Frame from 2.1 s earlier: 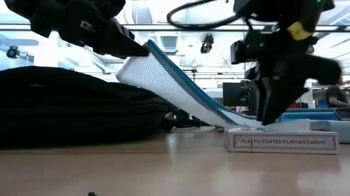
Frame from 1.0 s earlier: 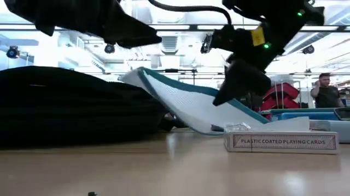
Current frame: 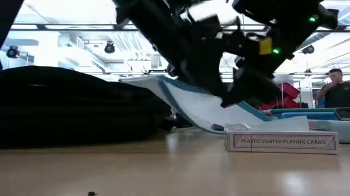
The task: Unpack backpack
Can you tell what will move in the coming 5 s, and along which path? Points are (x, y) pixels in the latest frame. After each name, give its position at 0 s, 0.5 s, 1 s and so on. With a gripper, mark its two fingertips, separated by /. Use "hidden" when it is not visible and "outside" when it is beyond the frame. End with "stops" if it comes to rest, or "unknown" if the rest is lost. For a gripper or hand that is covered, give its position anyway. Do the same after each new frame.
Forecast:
white mesh pouch with blue zipper: (196, 106) (197, 112) (198, 105) (207, 88) (211, 83) (209, 83) (204, 88) (200, 96) (210, 101) (219, 105) (221, 103)
purple wrapped packet: (247, 129) (247, 129) (247, 129) hidden hidden hidden hidden (268, 127) (293, 117) (302, 120) (286, 124)
white wrapped packet: (283, 126) (283, 126) (283, 126) (283, 126) (285, 127) (286, 127) (288, 126) (290, 127) (294, 127) (299, 128) (300, 128)
left gripper: (227, 99)/(218, 96) (206, 113)/(183, 102) (207, 96)/(198, 91) (227, 66)/(221, 63) (242, 51)/(237, 49) (246, 49)/(241, 47) (245, 52)/(240, 50) (237, 67)/(232, 65) (233, 78)/(228, 76) (235, 83)/(231, 81) (238, 81)/(234, 78)
right gripper: (223, 107)/(221, 105) (229, 97)/(226, 94) (246, 94)/(244, 91) (256, 104)/(254, 102) (263, 122)/(259, 118) (275, 123)/(261, 116) (261, 124)/(250, 115) (252, 124)/(247, 119) (295, 116)/(289, 111) (317, 124)/(312, 118) (309, 127)/(300, 121)

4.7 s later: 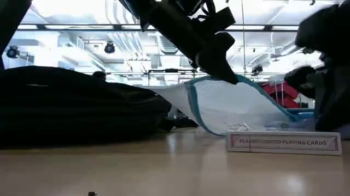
white mesh pouch with blue zipper: (221, 106) (220, 102) (219, 98) (219, 99) (215, 98) (216, 99) (221, 103) (226, 105) (225, 106) (223, 108) (220, 109)
purple wrapped packet: (301, 125) (276, 124) (252, 122) (246, 122) (239, 122) (231, 122) (227, 121) (228, 120) (227, 120) (224, 120) (222, 120)
white wrapped packet: (301, 128) (300, 128) (300, 128) (295, 127) (267, 117) (247, 115) (248, 122) (253, 124) (250, 124) (247, 124) (244, 125)
left gripper: (237, 84)/(233, 81) (238, 79)/(234, 76) (239, 73)/(235, 71) (240, 75)/(235, 72) (240, 77)/(235, 74) (239, 80)/(235, 78) (240, 82)/(235, 80) (240, 82)/(236, 80) (238, 85)/(234, 82) (236, 88)/(231, 85) (234, 90)/(229, 87)
right gripper: (320, 131)/(316, 125) (302, 125)/(290, 119) (283, 120)/(265, 112) (281, 123)/(268, 119) (255, 113)/(251, 110) (240, 105)/(238, 100) (247, 111)/(244, 106) (259, 124)/(255, 121) (264, 119)/(259, 116) (271, 106)/(266, 103) (274, 106)/(269, 100)

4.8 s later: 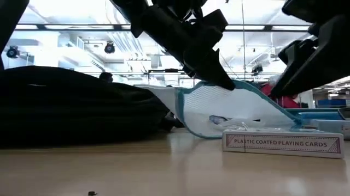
white mesh pouch with blue zipper: (221, 109) (218, 108) (215, 108) (213, 107) (216, 106) (216, 113) (216, 117) (216, 121) (214, 120) (218, 113) (213, 106)
box of playing cards: (283, 144) (282, 143) (280, 142) (270, 137) (234, 125) (239, 130) (252, 132) (262, 133) (259, 132) (257, 132) (239, 129)
purple wrapped packet: (223, 120) (222, 120) (221, 119) (220, 119) hidden (214, 122) hidden hidden hidden (224, 120) (217, 117)
white wrapped packet: (245, 125) (243, 125) (242, 125) (241, 125) hidden (242, 123) (250, 125) (257, 126) (255, 126) (254, 125) (240, 122)
light blue wall charger: (334, 130) hidden hidden hidden (334, 130) (334, 130) (335, 130) (336, 131) (337, 131) (329, 119) (273, 117)
left gripper: (234, 90)/(230, 87) (233, 91)/(229, 88) (233, 92)/(228, 89) (235, 90)/(231, 88) (243, 87)/(239, 84) (240, 98)/(235, 96) (253, 113)/(248, 111) (263, 125)/(258, 123) (260, 125)/(255, 123) (260, 104)/(255, 101) (259, 88)/(254, 86)
right gripper: (275, 98)/(270, 95) (273, 118)/(268, 107) (272, 139)/(265, 120) (263, 146)/(256, 122) (238, 128)/(236, 117) (290, 118)/(271, 108) (321, 114)/(303, 107) (346, 115)/(330, 109) (342, 134)/(333, 118) (337, 130)/(326, 111) (268, 127)/(269, 110)

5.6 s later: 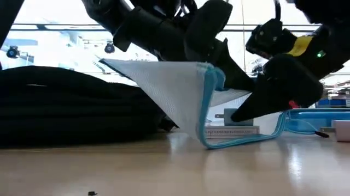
white mesh pouch with blue zipper: (200, 102) (211, 105) (229, 113) (229, 113) (230, 114) (230, 115) (230, 116) (230, 114) (231, 113) (217, 108) (215, 107)
box of playing cards: (232, 132) (238, 133) (245, 133) (245, 134) (245, 134) (243, 134) (242, 134) (241, 133) (240, 132) (241, 133) (243, 133)
purple wrapped packet: (211, 122) (213, 120) (220, 121) (219, 121) (219, 121) (218, 122) (218, 122) (218, 121) (218, 120) hidden hidden
white wrapped packet: (232, 124) (241, 124) (249, 125) (249, 126) (252, 127) (252, 128) (251, 128) (250, 127) (250, 127) hidden hidden
light blue wall charger: (236, 117) (252, 117) (257, 117) (239, 117) (239, 117) stops
pink wall charger: (343, 131) (343, 131) (343, 131) (344, 131) (345, 132) (345, 132) (343, 127) (338, 114) (333, 101) (285, 116) (276, 122)
left gripper: (256, 90)/(252, 88) (261, 78)/(256, 77) (258, 91)/(253, 88) (259, 89)/(254, 87) (259, 90)/(254, 88) (255, 95)/(250, 92) (252, 96)/(247, 94) (252, 94)/(247, 92) (252, 91)/(247, 89) (257, 84)/(252, 83) (259, 83)/(254, 81)
right gripper: (233, 120)/(238, 112) (251, 92)/(254, 86) (313, 100)/(285, 102) (256, 112)/(253, 108) outside outside outside outside (349, 103)/(343, 87) (273, 110)/(269, 104) (280, 102)/(268, 99)

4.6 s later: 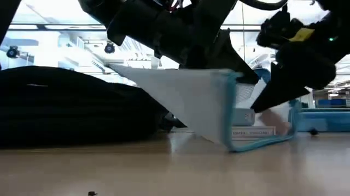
white mesh pouch with blue zipper: (213, 107) (216, 107) (223, 110) (214, 110) (210, 110) (216, 111) (216, 111) (216, 112) (219, 111) (220, 112) (221, 116)
box of playing cards: (242, 133) (243, 133) (248, 134) (245, 134) (240, 133) (232, 133) (233, 133) (240, 134) (246, 134) stops
white wrapped packet: hidden hidden hidden hidden hidden (235, 125) (236, 125) (240, 125) (243, 126) stops
light blue wall charger: (235, 117) (237, 117) (240, 117) (237, 118) (237, 119) (270, 133) (257, 134) (219, 135) stops
pink wall charger: (273, 121) (277, 122) (280, 123) (281, 127) (276, 128) (284, 130) stops
left gripper: (258, 83)/(253, 81) (259, 83)/(254, 81) (261, 80)/(256, 78) (258, 87)/(253, 85) (260, 84)/(255, 83) (261, 84)/(255, 83) (262, 83)/(256, 82) (262, 82)/(257, 81) (262, 80)/(256, 79) (260, 82)/(255, 80) (255, 89)/(250, 87)
right gripper: (254, 112)/(251, 108) (287, 99)/(272, 96) (279, 126)/(273, 121) (296, 123)/(290, 117) (262, 124)/(258, 118) (331, 100)/(322, 94) (313, 104)/(301, 100) (270, 119)/(262, 111) (281, 119)/(272, 111) (246, 119)/(240, 112) outside

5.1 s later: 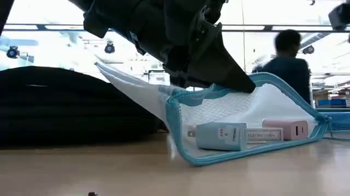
white mesh pouch with blue zipper: (221, 117) (223, 114) (224, 111) (224, 113) (227, 111) (232, 106) (236, 101) (242, 98) (248, 98) (252, 105) (251, 110)
box of playing cards: (245, 134) (247, 134) (249, 134) (251, 134) (250, 134) (248, 133) (246, 132) (247, 131) (250, 131) stops
purple wrapped packet: hidden hidden (208, 119) (208, 121) (211, 121) (216, 119) (221, 118) hidden hidden hidden hidden
white wrapped packet: (243, 126) (245, 126) (246, 126) (246, 126) (247, 126) (248, 125) (249, 125) (256, 123) (260, 122) hidden hidden
light blue wall charger: (220, 136) (221, 136) (223, 136) (223, 136) (224, 134) (226, 132) (227, 130) (227, 130) (229, 129) (233, 129) (234, 129)
pink wall charger: (285, 130) (288, 130) (290, 130) (292, 130) (292, 129) (293, 129) (293, 128) (298, 129) (302, 129) (308, 128) (311, 128)
black calculator: hidden hidden hidden hidden hidden hidden (294, 48) (257, 76) (240, 100) (249, 113) (249, 115)
left gripper: (254, 91)/(249, 89) (259, 85)/(254, 84) (263, 80)/(258, 79) (262, 83)/(256, 82) (257, 79)/(251, 77) (250, 68)/(245, 66) (243, 57)/(238, 56) (254, 49)/(249, 48) (257, 50)/(251, 48) (248, 58)/(241, 60) (234, 61)/(225, 68)
right gripper: outside outside (342, 84)/(316, 79) (340, 104)/(320, 98) (336, 100)/(320, 92) (331, 76)/(316, 65) (325, 52)/(312, 38) (289, 65)/(283, 54) (273, 85)/(268, 76) (291, 94)/(275, 86) (284, 97)/(263, 93)

